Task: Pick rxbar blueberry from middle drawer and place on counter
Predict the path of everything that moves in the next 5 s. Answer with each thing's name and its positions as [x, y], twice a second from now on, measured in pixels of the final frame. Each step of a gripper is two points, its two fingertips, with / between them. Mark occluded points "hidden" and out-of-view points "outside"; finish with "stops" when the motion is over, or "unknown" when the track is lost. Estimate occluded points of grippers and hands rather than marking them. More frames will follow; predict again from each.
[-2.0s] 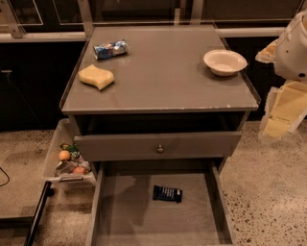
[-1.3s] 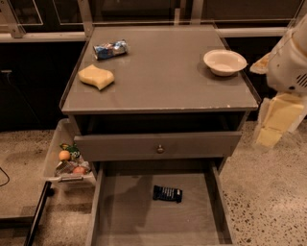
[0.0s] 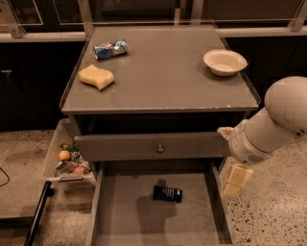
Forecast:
robot gripper with yellow fingers: [218, 130]/[226, 196] [215, 134]/[221, 199] [208, 144]/[212, 204] [202, 152]/[203, 208] [192, 167]/[195, 219] [190, 168]/[193, 218] [186, 170]/[187, 217] [180, 173]/[181, 218] [175, 174]/[177, 219] [173, 175]/[174, 220] [172, 176]/[173, 220]

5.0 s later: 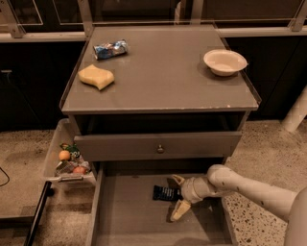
dark blue rxbar blueberry bar: [167, 194] [167, 194] [167, 194] [166, 196] [166, 197] [166, 198] [166, 199] [173, 191] [183, 179] [189, 166] [189, 166]
robot gripper with yellow fingers: [172, 176]/[173, 220] [170, 178]/[171, 217] [168, 181]/[169, 215] [166, 188]/[166, 207] [166, 190]/[166, 205] [165, 191]/[166, 206] [165, 192]/[166, 207] [173, 183]/[172, 199] [182, 172]/[182, 187] [187, 157]/[188, 174] [187, 157]/[188, 174]

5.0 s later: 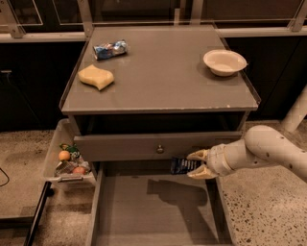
dark blue rxbar blueberry bar: [189, 166] [192, 157] [195, 141] [200, 110] [199, 92] [196, 81] [191, 69] [185, 69] [181, 72] [177, 74] [176, 82]
robot gripper with yellow fingers: [187, 157]/[188, 174] [189, 147]/[190, 166] [191, 131]/[193, 151] [195, 98]/[197, 120] [196, 80]/[197, 103] [194, 70]/[194, 92] [191, 59]/[189, 78] [186, 60]/[182, 78] [183, 63]/[179, 80] [180, 65]/[176, 81] [179, 66]/[175, 87]

